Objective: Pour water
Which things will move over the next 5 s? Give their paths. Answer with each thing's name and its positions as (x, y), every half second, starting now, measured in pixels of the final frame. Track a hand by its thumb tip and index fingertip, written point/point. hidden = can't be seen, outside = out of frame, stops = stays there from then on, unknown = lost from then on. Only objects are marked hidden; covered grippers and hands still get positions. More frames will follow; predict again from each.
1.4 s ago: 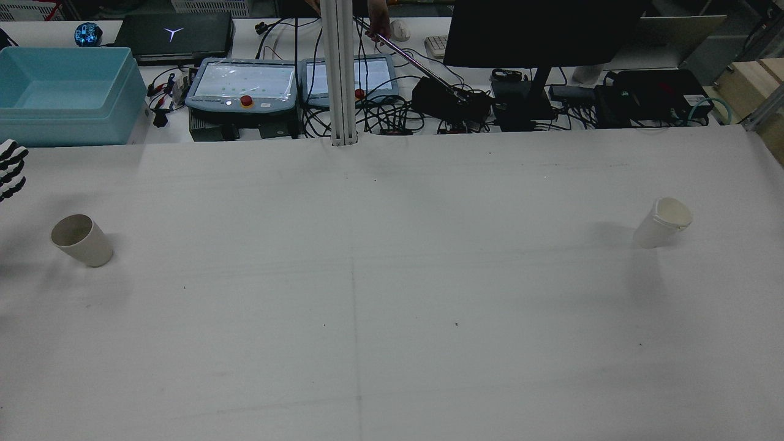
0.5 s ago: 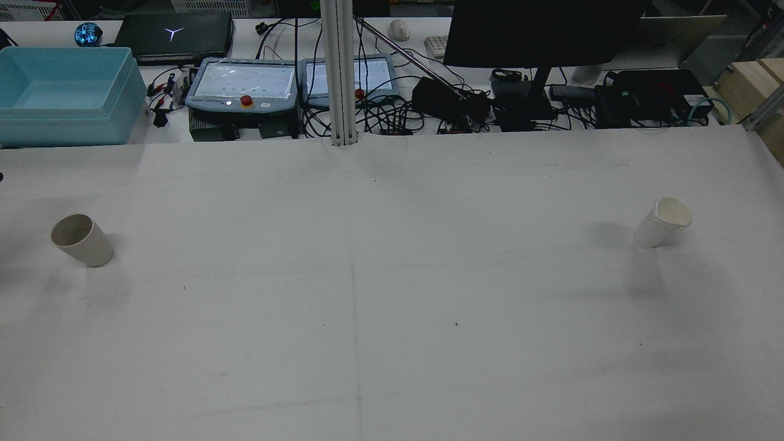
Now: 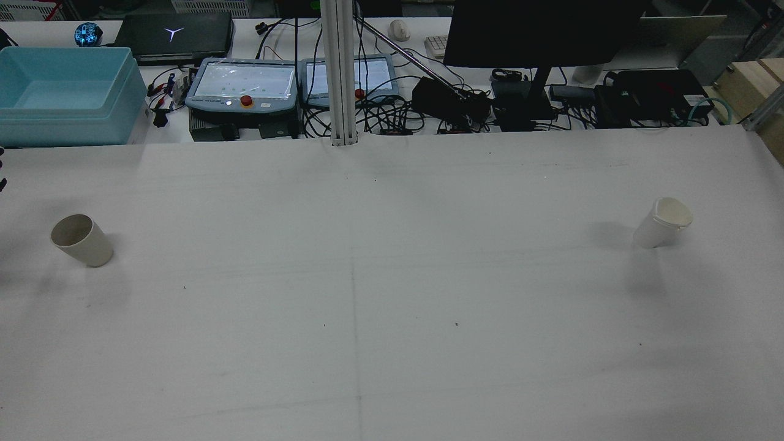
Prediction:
beige paper cup: (82, 240) (84, 240) (86, 239) (89, 239) (91, 239) (93, 239) (99, 239) (103, 237) (100, 232) (95, 222) (90, 210)
left robot hand: (0, 208)/(0, 138) (31, 233)/(42, 155) (61, 258)/(83, 171) (78, 268)/(105, 178) (100, 267)/(108, 178) (103, 272)/(109, 177) (111, 275)/(126, 203) (119, 269)/(135, 222) (123, 255)/(127, 220) (122, 243)/(122, 210) (118, 230)/(117, 196)

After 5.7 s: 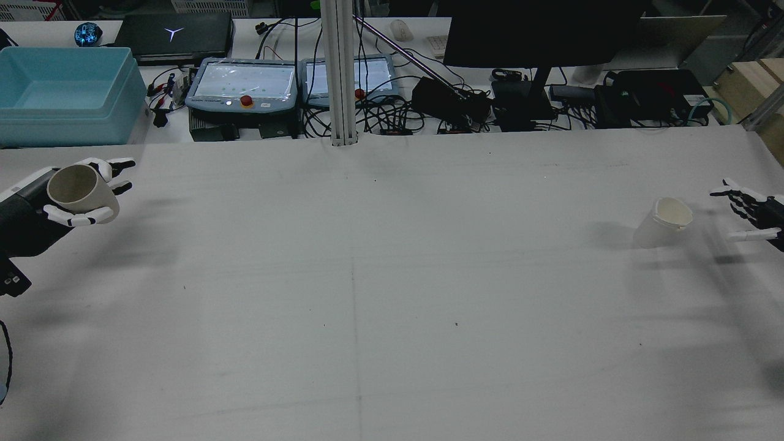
beige paper cup: (82, 194) (67, 187) (52, 181) (36, 176) (22, 181) (81, 186) (213, 201) (306, 223) (377, 214) (366, 204) (262, 197)
white paper cup: (663, 223) (658, 221) (652, 219) (647, 215) (644, 193) (663, 121) (696, 17) hidden (437, 110) (543, 70) hidden
left robot hand: (111, 213)/(110, 178) (97, 206)/(95, 171) (82, 199)/(79, 164) (67, 195)/(63, 159) (52, 201)/(48, 165) (109, 207)/(108, 172) (235, 226)/(242, 191) (326, 251)/(333, 217) (397, 244)/(404, 208) (387, 232)/(393, 197) (282, 221)/(289, 188)
right robot hand: (730, 238)/(724, 180) (697, 234)/(692, 186) (664, 230)/(659, 191) (637, 226)/(631, 195) (638, 217)/(626, 184) (653, 142)/(640, 115) (686, 32)/(663, 21) outside (441, 138)/(418, 83) (532, 108)/(517, 58) outside

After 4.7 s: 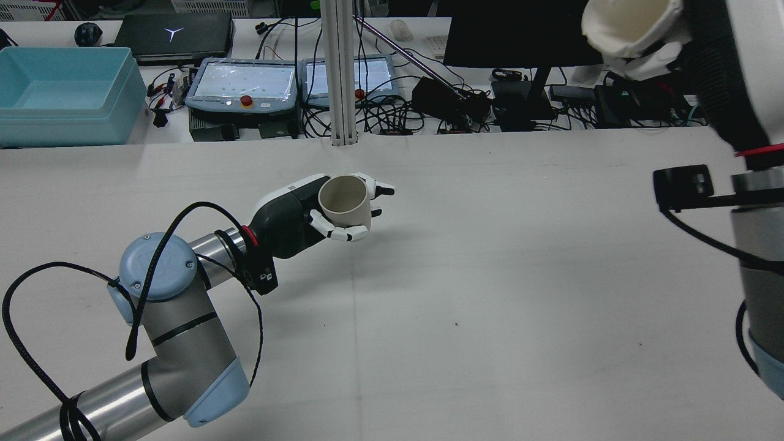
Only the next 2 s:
beige paper cup: (345, 203) (204, 193) (148, 185) (114, 184) (21, 199)
white paper cup: (637, 22) hidden (749, 61) (720, 100) (709, 154)
left robot hand: (366, 229)/(372, 196) (225, 216)/(231, 183) (171, 207)/(177, 174) (138, 206)/(142, 172) (44, 217)/(44, 184)
right robot hand: (612, 66)/(604, 25) outside (725, 90)/(712, 74) (702, 121)/(690, 106) (692, 167)/(684, 141)

